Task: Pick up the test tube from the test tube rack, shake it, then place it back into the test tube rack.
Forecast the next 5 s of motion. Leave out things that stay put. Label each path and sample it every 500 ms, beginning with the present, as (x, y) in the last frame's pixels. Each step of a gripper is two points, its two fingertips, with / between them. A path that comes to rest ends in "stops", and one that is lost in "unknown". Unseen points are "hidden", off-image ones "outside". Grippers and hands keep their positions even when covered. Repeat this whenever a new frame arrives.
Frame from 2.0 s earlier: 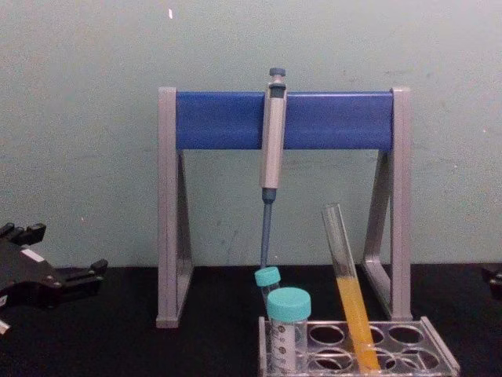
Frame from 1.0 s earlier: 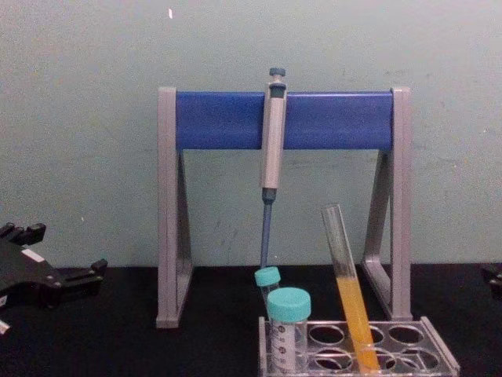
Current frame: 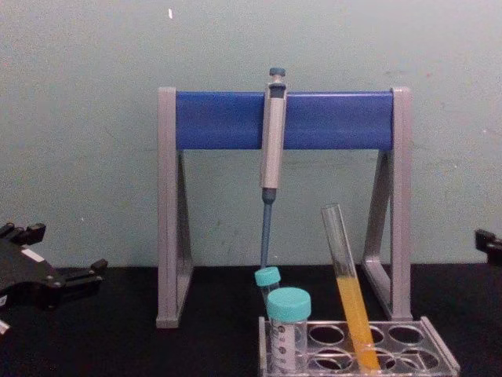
glass test tube with orange liquid: (351, 295) (351, 295) (351, 295) (351, 295) (351, 295) (351, 295) (351, 295) (351, 295) (351, 295) (351, 295) (357, 279)
right gripper: (478, 240)/(500, 207) (416, 240)/(466, 204) (364, 264)/(407, 219) (352, 274)/(385, 230) (340, 284)/(363, 240) (340, 289)/(363, 246) (338, 285)/(361, 248) (330, 273)/(353, 253) (336, 268)/(348, 257) (336, 268)/(348, 257) (344, 251)/(357, 240)

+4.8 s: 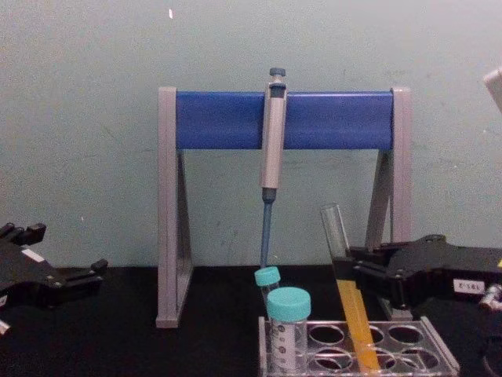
glass test tube with orange liquid: (351, 295) (366, 254) (380, 213) (395, 172) (385, 161) (436, 198) (439, 182) (398, 163) (404, 174) (443, 180) (406, 162)
right gripper: (336, 268)/(348, 257) (357, 225)/(369, 215) (378, 183)/(390, 173) (399, 141)/(411, 130) (391, 128)/(402, 118) (444, 163)/(451, 152) (442, 152)/(452, 142) (400, 132)/(411, 123) (411, 136)/(419, 128) (449, 146)/(458, 137) (408, 130)/(419, 122)

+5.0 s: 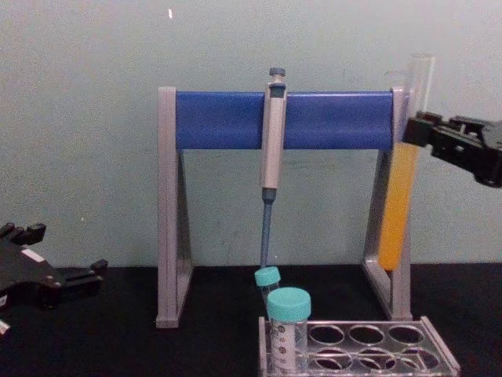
glass test tube with orange liquid: (406, 162) (416, 174) (427, 185) (418, 172) (410, 163) (408, 167) (418, 179) (409, 195) (388, 216) (372, 241) (369, 268)
right gripper: (408, 130)/(419, 122) (421, 138)/(430, 130) (434, 146)/(441, 138) (422, 136)/(431, 129) (413, 129)/(423, 121) (414, 128)/(422, 120) (425, 141)/(432, 133) (415, 159)/(422, 151) (391, 181)/(399, 174) (373, 208)/(380, 200) (366, 236)/(374, 227)

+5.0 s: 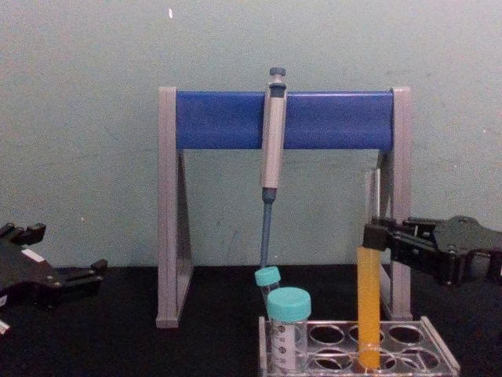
glass test tube with orange liquid: (369, 268) (365, 285) (365, 290) (365, 295) (365, 295) (355, 293) stops
right gripper: (366, 236)/(374, 227) (362, 256)/(370, 247) (362, 263)/(370, 254) (362, 269)/(369, 258) (362, 269)/(369, 258) (360, 265)/(375, 247) (380, 235)/(409, 219) (400, 205)/(442, 191) (427, 198)/(480, 183) (454, 261)/(500, 237) (456, 278)/(500, 249)

